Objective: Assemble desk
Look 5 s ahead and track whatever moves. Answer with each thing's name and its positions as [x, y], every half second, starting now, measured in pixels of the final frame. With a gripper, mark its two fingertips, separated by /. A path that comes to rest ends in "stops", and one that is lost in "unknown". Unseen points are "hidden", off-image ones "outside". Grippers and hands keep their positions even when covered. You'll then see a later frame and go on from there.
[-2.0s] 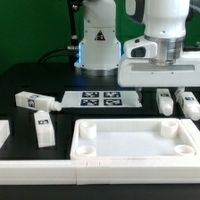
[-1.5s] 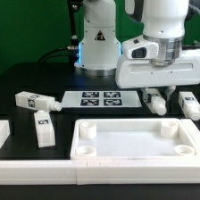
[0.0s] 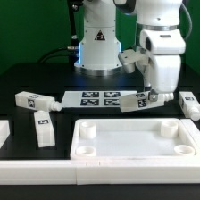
white table leg with marker tags: [145, 101] [142, 101] [137, 103] [135, 105] stops
gripper: [153, 99]/[149, 94] [153, 97]/[145, 93] [146, 101]/[135, 98] [148, 102]/[129, 97] [149, 99]/[132, 88] [144, 101]/[135, 89] [124, 97]/[139, 89] [120, 96]/[144, 92] [119, 101]/[148, 104] [115, 100]/[142, 105] [116, 100]/[142, 103]

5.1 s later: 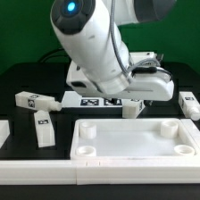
white table leg with marker tags: [135, 105] [135, 105] [135, 105] [135, 105] [139, 101] [149, 93] [160, 85] [168, 86] [175, 90] [183, 96] [190, 102]
gripper: [117, 102]/[144, 103] [117, 104]/[145, 105] [119, 105]/[145, 107] [123, 106]/[139, 108] [130, 96]/[142, 96] [136, 88]/[150, 88] [154, 77]/[170, 74] [155, 76]/[173, 73] [164, 75]/[182, 73] [187, 71]/outside [184, 84]/outside

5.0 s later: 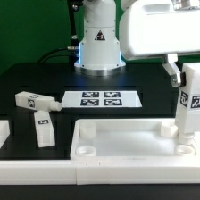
white table leg with marker tags: [190, 102] [190, 110] [188, 116] [189, 120] [192, 120] [192, 120] [192, 120] [189, 119] stops
gripper: [184, 84]/outside [184, 93]/outside [181, 98]/[197, 96] [181, 104]/[197, 103] [173, 105]/outside [179, 103]/outside [180, 101]/outside [182, 100]/outside [190, 99]/outside [179, 100]/outside [173, 103]/outside

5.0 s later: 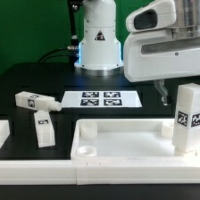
gripper: [173, 103]/outside [172, 108]/outside [181, 105]/[198, 103] [183, 104]/[198, 106] [174, 103]/outside [166, 104]/outside [177, 107]/outside [181, 106]/[198, 104] [179, 103]/[196, 108] [175, 103]/outside [176, 105]/outside

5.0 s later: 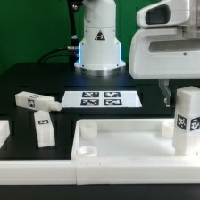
gripper: [176, 105]/outside [176, 107]/outside [184, 105]/outside [180, 105]/[198, 108] [189, 103]/[197, 108] [183, 101]/outside [174, 103]/outside [171, 104]/outside [180, 102]/[198, 104] [182, 101]/[195, 105] [189, 101]/[191, 106]

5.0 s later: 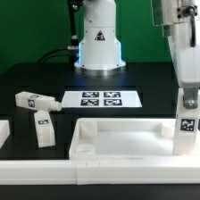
gripper: [189, 101]/[191, 106] [186, 96]/[197, 105] [190, 70]/outside [190, 71]/outside [184, 71]/outside [179, 76]/outside [179, 78]/outside [179, 87]/outside [179, 92]/outside [183, 102]/outside [170, 109]/[198, 107]

